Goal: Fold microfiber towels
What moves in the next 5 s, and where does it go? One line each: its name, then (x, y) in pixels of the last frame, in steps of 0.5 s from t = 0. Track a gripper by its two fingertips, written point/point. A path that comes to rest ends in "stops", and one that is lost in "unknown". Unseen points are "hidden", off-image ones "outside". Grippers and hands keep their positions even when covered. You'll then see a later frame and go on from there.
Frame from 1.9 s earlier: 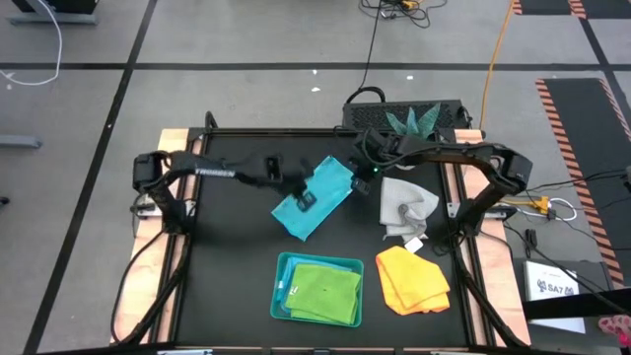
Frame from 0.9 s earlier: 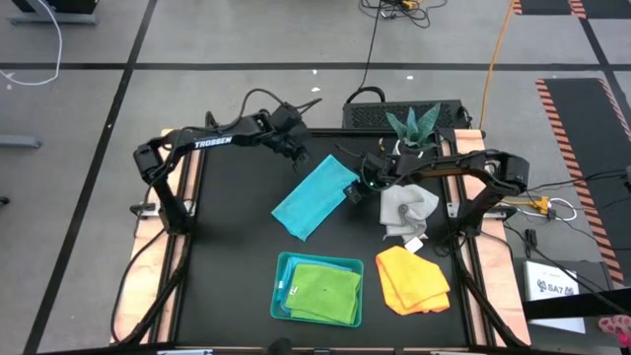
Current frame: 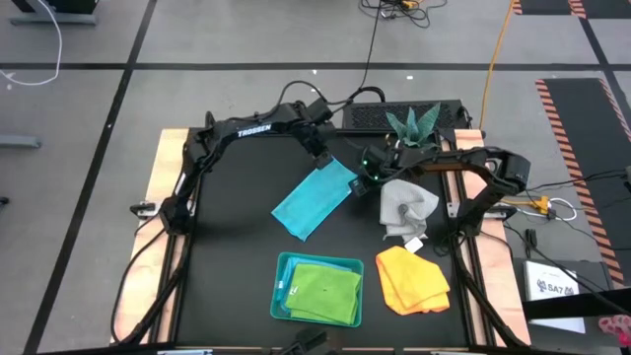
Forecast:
robot's left gripper: (327, 159)/(328, 160) (296, 172)/(297, 174) (292, 184)/(292, 185) (276, 173)/(276, 173) (293, 180)/(293, 181) (318, 179)/(318, 179) (313, 180)/(313, 180) (313, 187)/(313, 187) (298, 203)/(298, 203) (306, 180)/(306, 180) (302, 162)/(305, 164)
robot's right gripper: (358, 184)/(364, 181) (353, 184)/(358, 182) (342, 189)/(342, 189) (346, 195)/(346, 195) (352, 184)/(352, 184) (350, 162)/(350, 162) (354, 160)/(354, 160) (354, 164)/(354, 164) (357, 170)/(357, 170) (356, 183)/(356, 183) (344, 177)/(349, 172)

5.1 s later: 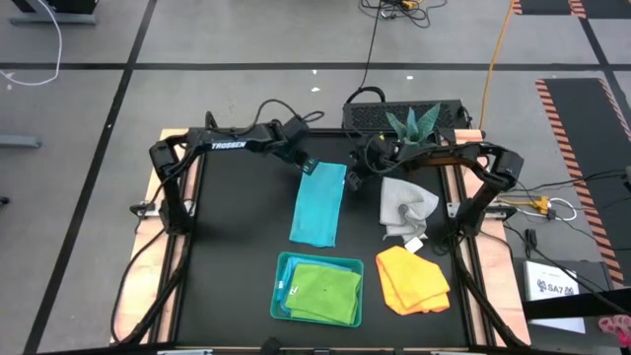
robot's right gripper: (345, 175)/(350, 170) (339, 165)/(344, 160) (337, 172)/(342, 168) (339, 168)/(344, 163) (345, 168)/(350, 164) (345, 172)/(350, 168) (346, 171)/(349, 169) (345, 168)/(345, 168) (345, 170)/(345, 170) (340, 171)/(340, 171) (335, 181)/(335, 181)

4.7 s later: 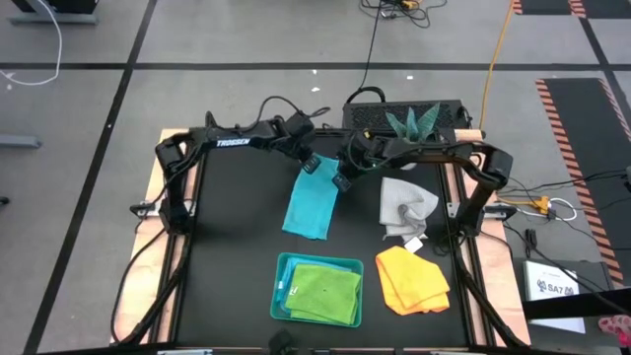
turquoise microfiber towel: (313, 197) (311, 201) (310, 206) (310, 211) (310, 223) (312, 231) stops
robot's left gripper: (311, 156)/(311, 156) (304, 170)/(304, 170) (303, 182)/(303, 182) (298, 200)/(298, 201) (289, 219)/(289, 220) (296, 237)/(296, 237) (296, 240)/(297, 241) (295, 240)/(297, 245) (270, 199)/(274, 205) (243, 180)/(249, 184) (240, 184)/(246, 188)
robot's right gripper: (338, 174)/(338, 174) (333, 188)/(333, 188) (330, 201)/(330, 201) (327, 210)/(327, 210) (325, 231)/(325, 231) (332, 245)/(332, 245) (331, 242)/(334, 233) (333, 214)/(336, 205) (325, 206)/(327, 196) (315, 220)/(317, 211) (308, 228)/(308, 218)

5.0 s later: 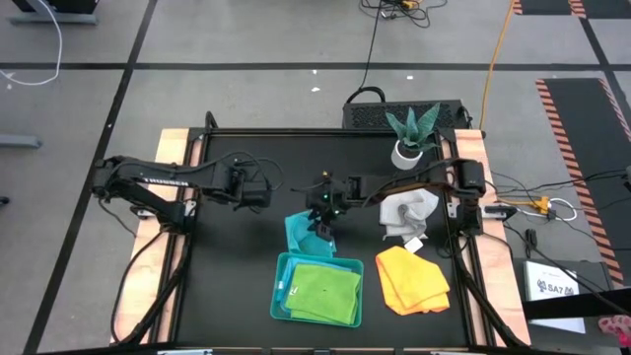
turquoise microfiber towel: (310, 234) (310, 234) (311, 234) (316, 236) (317, 236) (317, 236) (317, 236) (319, 234) (321, 224) (322, 202) (322, 197)
robot's left gripper: (240, 184)/(246, 188) (241, 184)/(246, 188) (244, 184)/(250, 188) (249, 184)/(254, 188) (262, 177)/(267, 181) (289, 201)/(291, 204) (301, 222)/(302, 222) (303, 217)/(303, 218) (306, 196)/(306, 197) (306, 183)/(306, 183) (305, 173)/(305, 173)
robot's right gripper: (308, 228)/(308, 218) (308, 222)/(309, 216) (318, 232)/(318, 231) (329, 243)/(329, 242) (330, 241)/(328, 231) (339, 210)/(340, 205) (347, 197)/(347, 197) (347, 194)/(347, 194) (352, 184)/(352, 183) (342, 190)/(342, 190) (352, 204)/(352, 204)

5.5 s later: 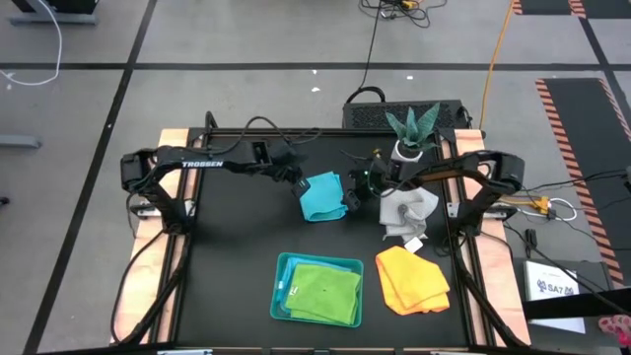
turquoise microfiber towel: (322, 197) (322, 197) (322, 197) (321, 197) (320, 198) (320, 198) (320, 199) (320, 199) (320, 201) (321, 205) (323, 212)
robot's right gripper: (341, 202)/(344, 199) (340, 198)/(344, 195) (341, 198)/(344, 195) (337, 199)/(340, 196) (336, 200)/(340, 197) (337, 196)/(338, 195) (337, 198)/(338, 198) (336, 201)/(339, 198) (336, 201)/(337, 201) (334, 203)/(334, 203) (335, 219)/(335, 219)

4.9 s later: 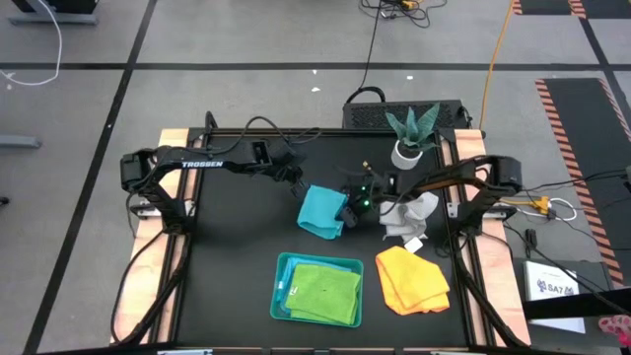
robot's left gripper: (303, 173)/(304, 174) (303, 173)/(304, 174) (306, 178)/(307, 179) (302, 185)/(303, 186) (302, 185)/(303, 186) (302, 192)/(303, 193) (303, 197)/(309, 203) (298, 181)/(306, 187) (298, 191)/(305, 198) (304, 194)/(310, 200) (309, 194)/(310, 195)
robot's right gripper: (335, 218)/(335, 218) (340, 222)/(342, 219) (337, 202)/(339, 199) (345, 194)/(349, 190) (338, 205)/(344, 199) (339, 204)/(343, 199) (339, 204)/(343, 199) (338, 203)/(343, 199) (337, 203)/(342, 198) stops

